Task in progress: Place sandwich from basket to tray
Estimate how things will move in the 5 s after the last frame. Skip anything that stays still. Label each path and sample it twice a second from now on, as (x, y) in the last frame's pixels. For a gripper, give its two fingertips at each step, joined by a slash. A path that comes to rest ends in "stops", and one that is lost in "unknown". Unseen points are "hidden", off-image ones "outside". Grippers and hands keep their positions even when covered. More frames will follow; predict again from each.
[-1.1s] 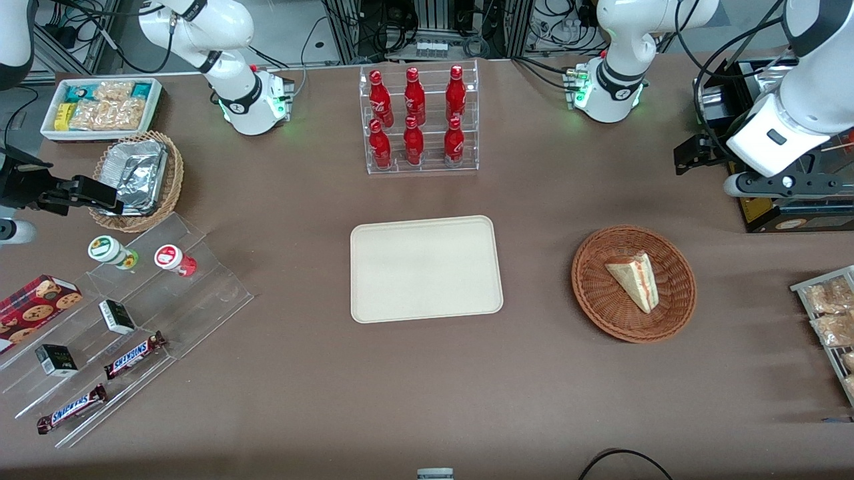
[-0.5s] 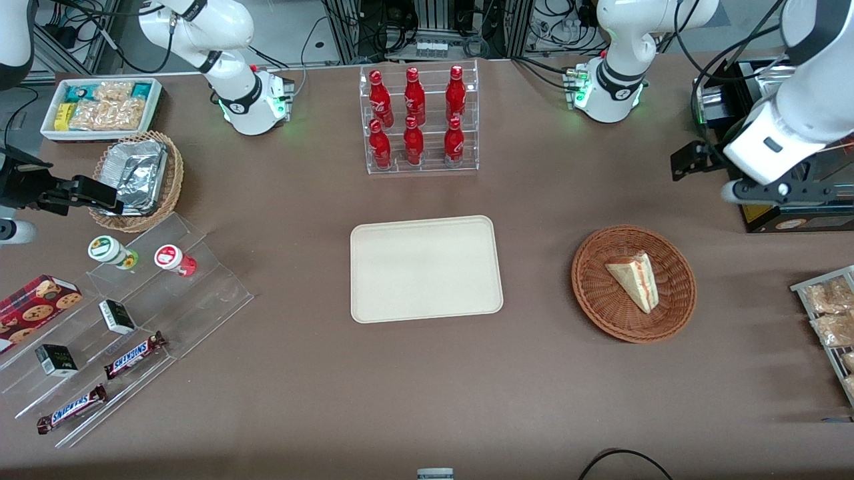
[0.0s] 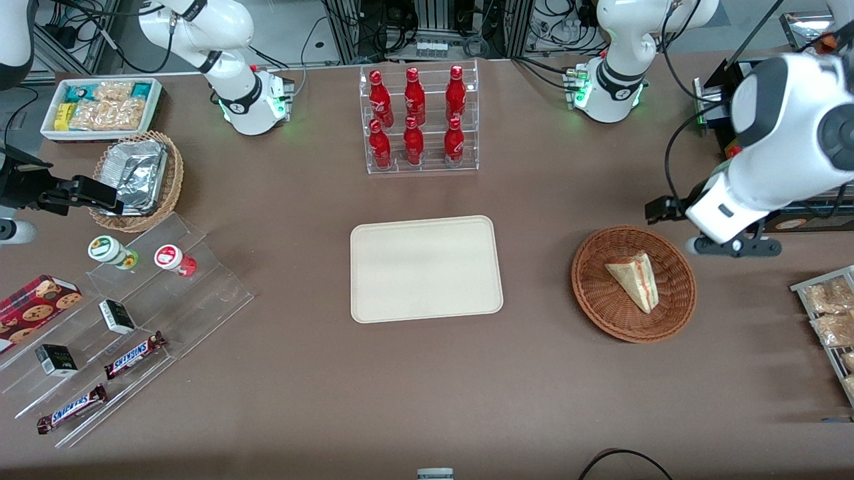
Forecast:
triangular sandwich: (635, 280) (635, 280) (635, 280) (635, 280) (635, 280) (635, 280) (635, 280) (629, 276) (610, 272) (557, 278) (501, 278)
gripper: (651, 220)/(698, 222) (636, 252)/(679, 253) (630, 262)/(670, 257) (633, 270)/(668, 257) (631, 276)/(660, 256) (626, 277)/(655, 258) (620, 280)/(647, 262) (631, 268)/(642, 262) (611, 258)/(617, 256) (551, 257)/(558, 256) (493, 259)/(500, 259)

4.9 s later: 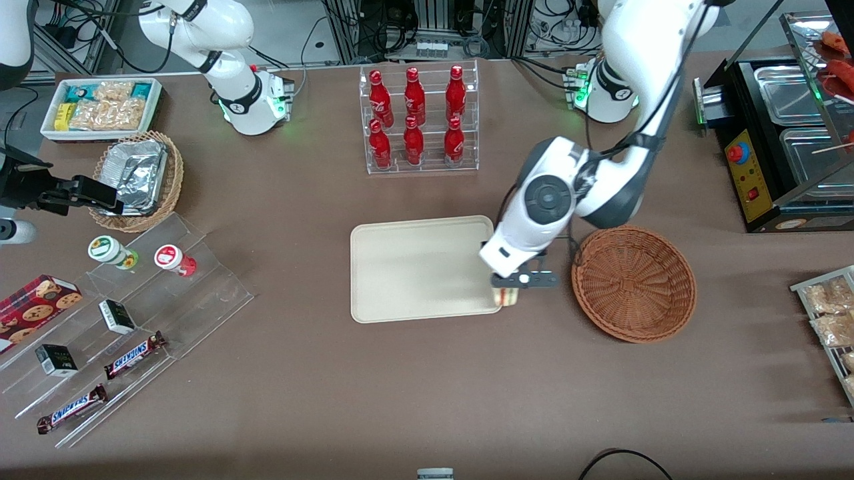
triangular sandwich: (506, 279) (480, 275) (455, 270) (431, 267) stops
gripper: (502, 259)/(509, 259) (456, 259)/(462, 259) (430, 253)/(436, 252) (430, 252)/(436, 252) (429, 254)/(437, 253) (412, 256)/(444, 254) (405, 251)/(445, 248) (446, 249)/(489, 245) (517, 260)/(564, 260) (563, 248)/(612, 249) (580, 242)/(630, 242)

